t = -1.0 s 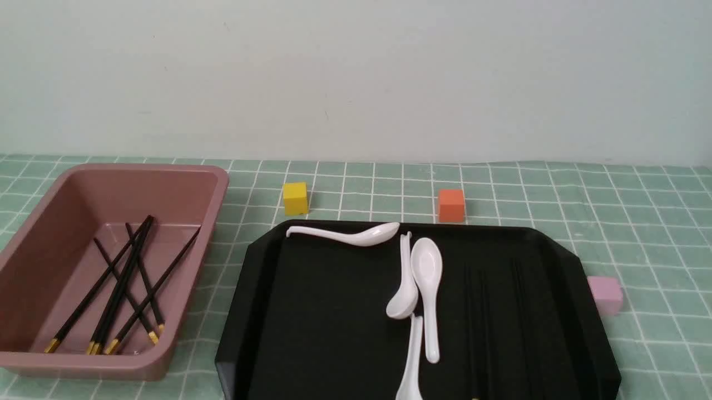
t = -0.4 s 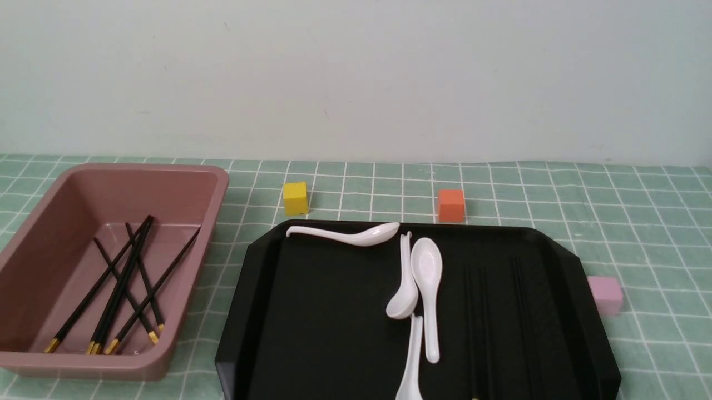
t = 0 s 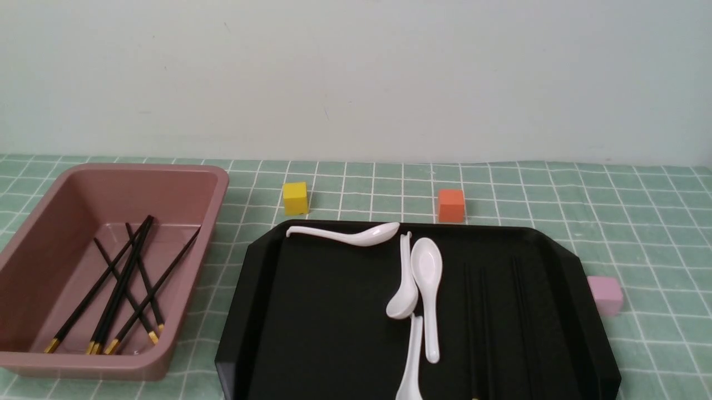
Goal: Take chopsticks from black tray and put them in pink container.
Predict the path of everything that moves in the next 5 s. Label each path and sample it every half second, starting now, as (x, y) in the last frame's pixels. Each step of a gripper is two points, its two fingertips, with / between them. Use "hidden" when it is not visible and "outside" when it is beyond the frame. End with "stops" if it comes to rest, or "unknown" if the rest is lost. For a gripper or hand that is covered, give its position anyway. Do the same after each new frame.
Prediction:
black chopstick with gold band: (472, 338) (472, 338) (472, 338) (472, 338) (472, 338) (472, 338) (472, 338) (472, 338) (472, 338) (328, 286) (184, 235)
black chopstick with gold band: (487, 338) (487, 338) (487, 338) (487, 338) (487, 338) (487, 338) (487, 338) (487, 338) (487, 338) (339, 290) (191, 242)
robot's right gripper: outside outside outside outside outside (640, 344)/(642, 344) (499, 338)/(515, 338) (469, 336)/(512, 340) (489, 337)/(494, 338) (446, 212)/(452, 213) (183, 188)/(189, 189)

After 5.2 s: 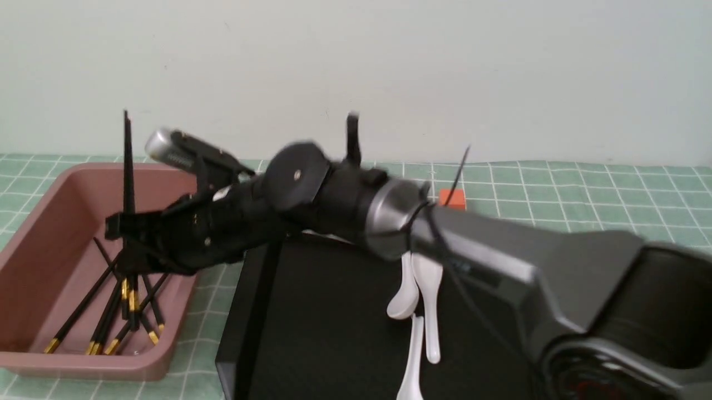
black chopstick with gold band: (127, 214) (113, 263) (93, 288) stops
black chopstick with gold band: (131, 223) (126, 265) (114, 284) stops
robot's right gripper: (148, 215)/(154, 216) (140, 226)/(162, 233) (179, 164)/(179, 164) (375, 10)/(378, 11) (675, 165)/(679, 162) (633, 306)/(636, 303) (623, 333)/(628, 329) (673, 346)/(681, 340) outside outside outside

